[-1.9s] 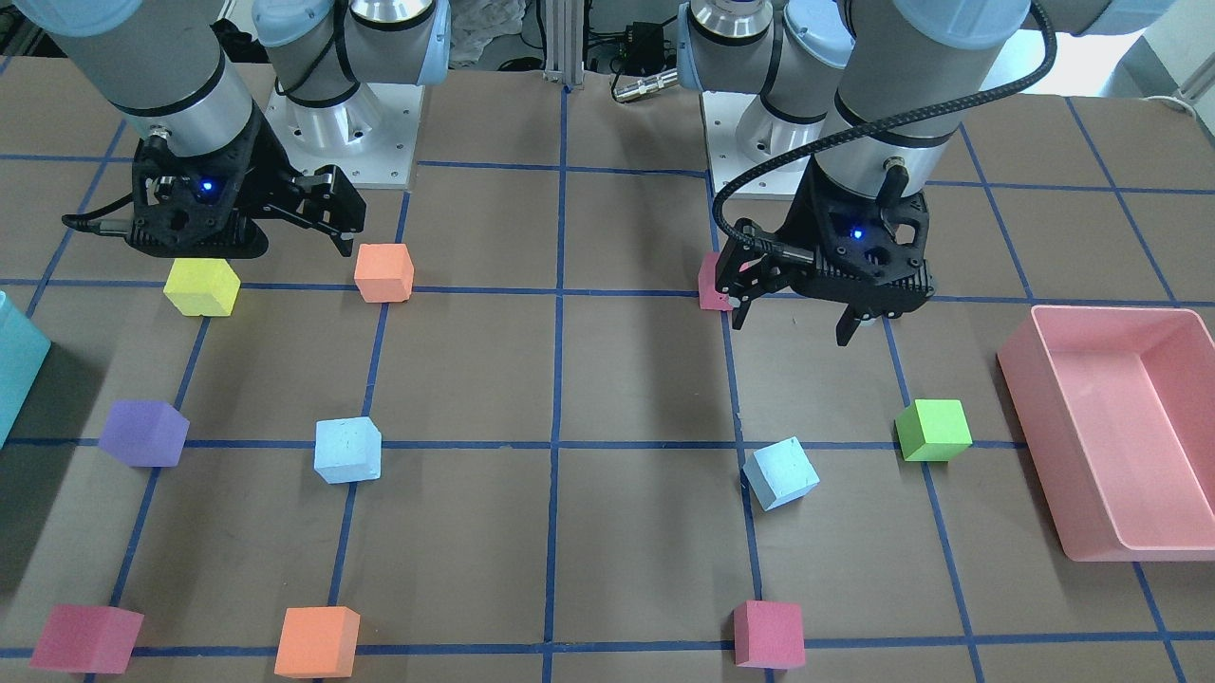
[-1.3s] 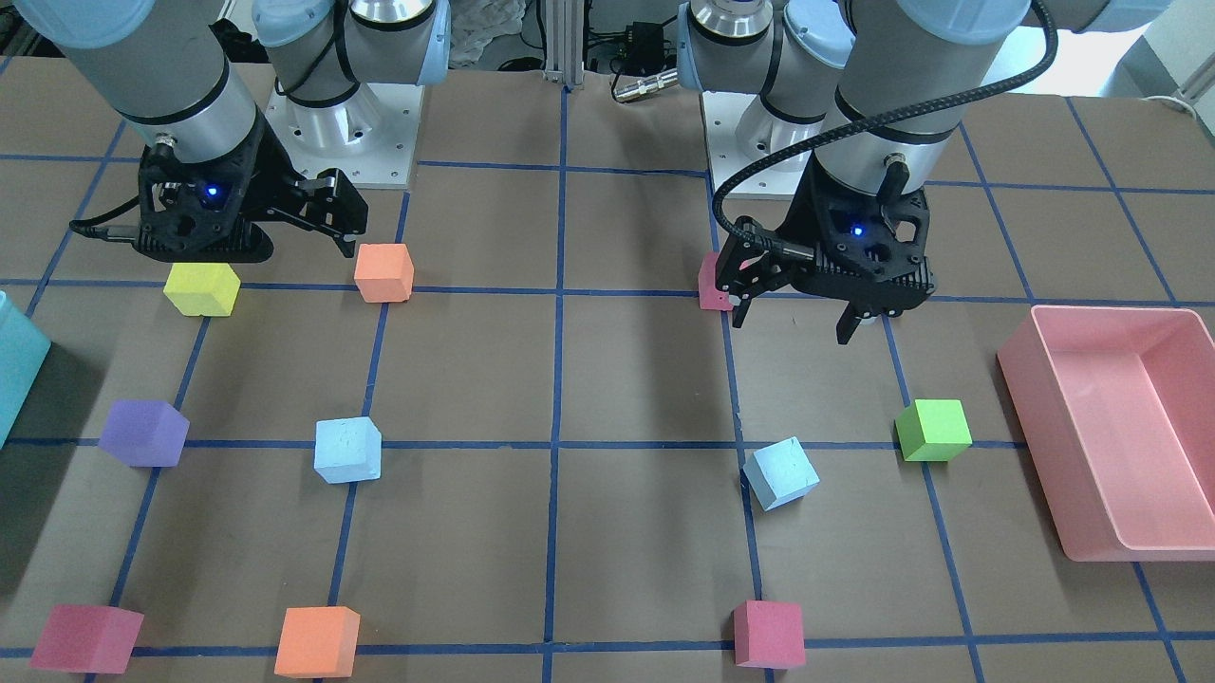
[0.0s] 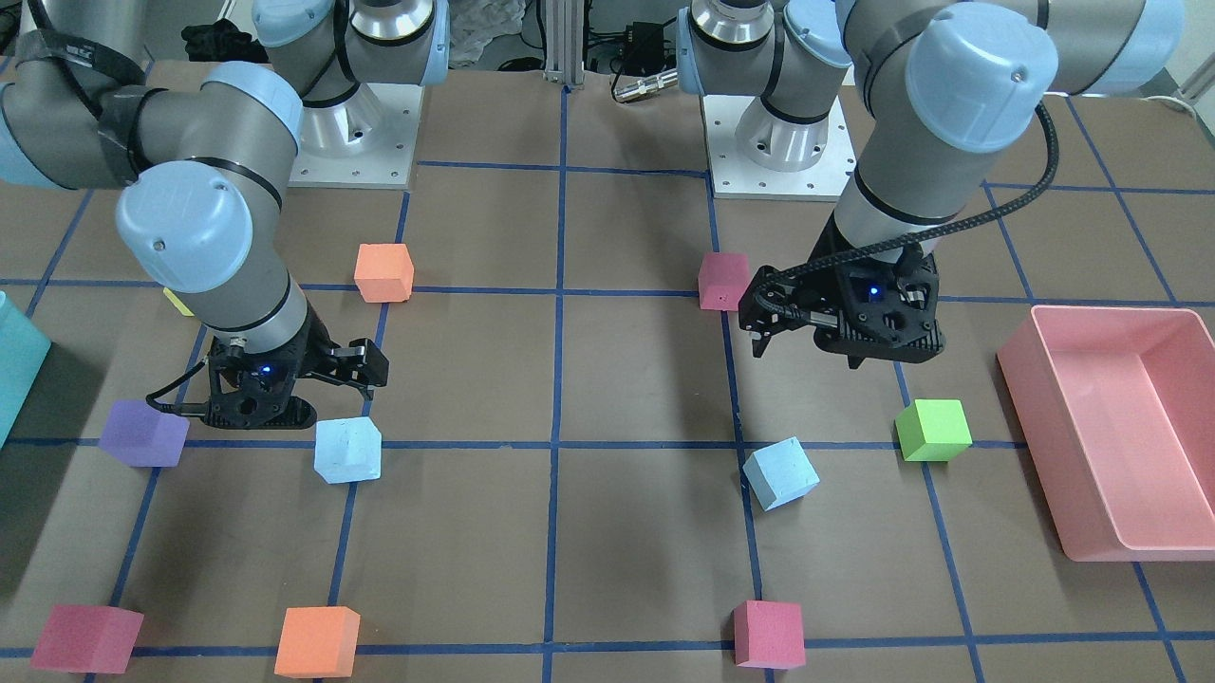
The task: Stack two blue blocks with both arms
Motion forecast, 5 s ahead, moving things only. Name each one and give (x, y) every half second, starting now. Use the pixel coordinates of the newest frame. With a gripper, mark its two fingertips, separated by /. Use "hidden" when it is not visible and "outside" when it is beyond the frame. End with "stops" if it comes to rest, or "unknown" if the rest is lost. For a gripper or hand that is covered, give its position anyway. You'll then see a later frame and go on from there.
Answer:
light blue block: (347, 450) (348, 451) (349, 453) (347, 464) (353, 505) (389, 555) (458, 583) (523, 608) (535, 601) stops
light blue block: (780, 472) (780, 472) (780, 472) (780, 472) (781, 474) (782, 477) (781, 481) (781, 484) (784, 491) (784, 500) (780, 516)
robot's left gripper: (844, 363)/(757, 353) (848, 407)/(765, 401) (839, 431)/(760, 428) (837, 442)/(760, 444) (832, 456)/(761, 466) (816, 460)/(750, 473) (800, 471)/(753, 479) (799, 474)/(760, 477) (807, 485)/(768, 485) (810, 492)/(769, 493) (808, 507)/(766, 507)
robot's right gripper: (368, 394)/(288, 394) (378, 412)/(304, 412) (382, 439)/(309, 439) (376, 448)/(321, 448) (357, 494)/(314, 494) (413, 553)/(369, 552) (503, 589)/(459, 586) (542, 597)/(499, 594) (559, 590)/(517, 588) (574, 590)/(504, 587) (550, 575)/(467, 571)

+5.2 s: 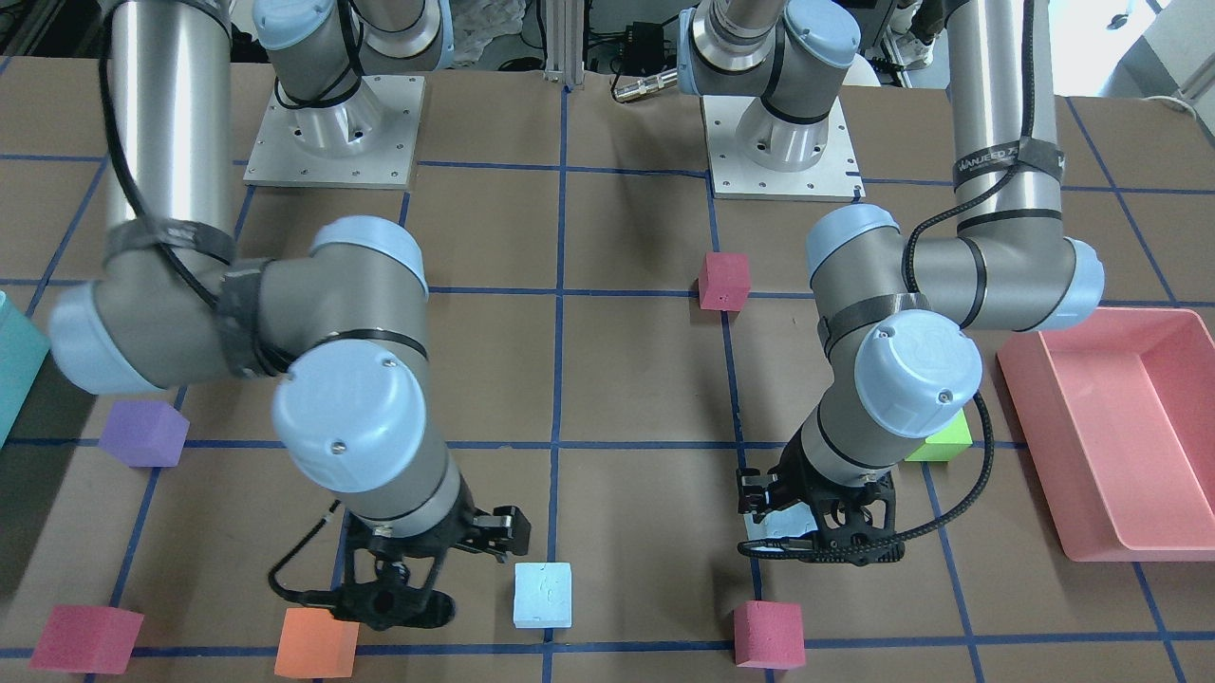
light blue block: (778, 522) (677, 549) (576, 576) (544, 586) stops
robot's left gripper: (800, 515)/(757, 515) (721, 548)/(676, 552) (607, 562)/(559, 567) (576, 548)/(529, 551) (568, 567)/(521, 570) (567, 573)/(520, 576) (568, 575)/(521, 577) (567, 582)/(520, 584) (582, 582)/(505, 585) (637, 558)/(547, 559) (827, 440)/(725, 430)
robot's right gripper: (501, 552)/(414, 546) (350, 474)/(255, 463) (318, 381)/(224, 367) (328, 319)/(235, 308) (327, 311)/(234, 300) (319, 297)/(225, 284) (318, 281)/(222, 268) stops

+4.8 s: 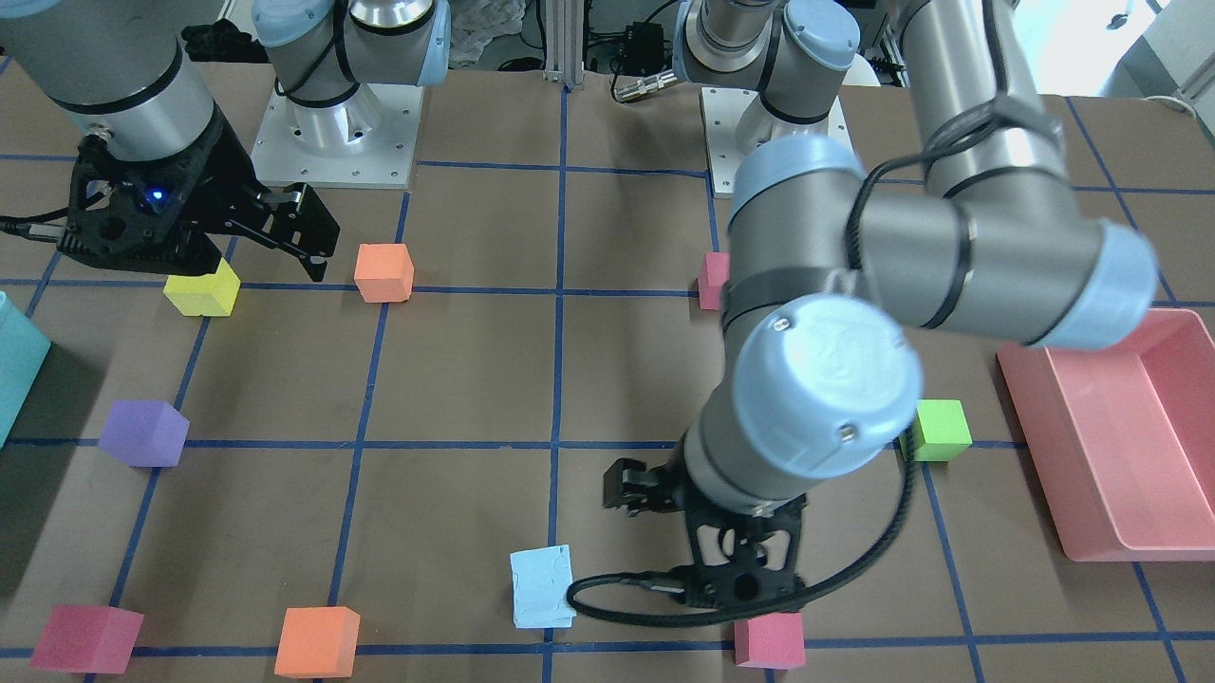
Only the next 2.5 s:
robot's left gripper: (730, 511)/(635, 506) (879, 357)/(779, 352) (875, 316)/(785, 314) (858, 300)/(764, 299) (859, 290)/(765, 288) (861, 290)/(766, 289)

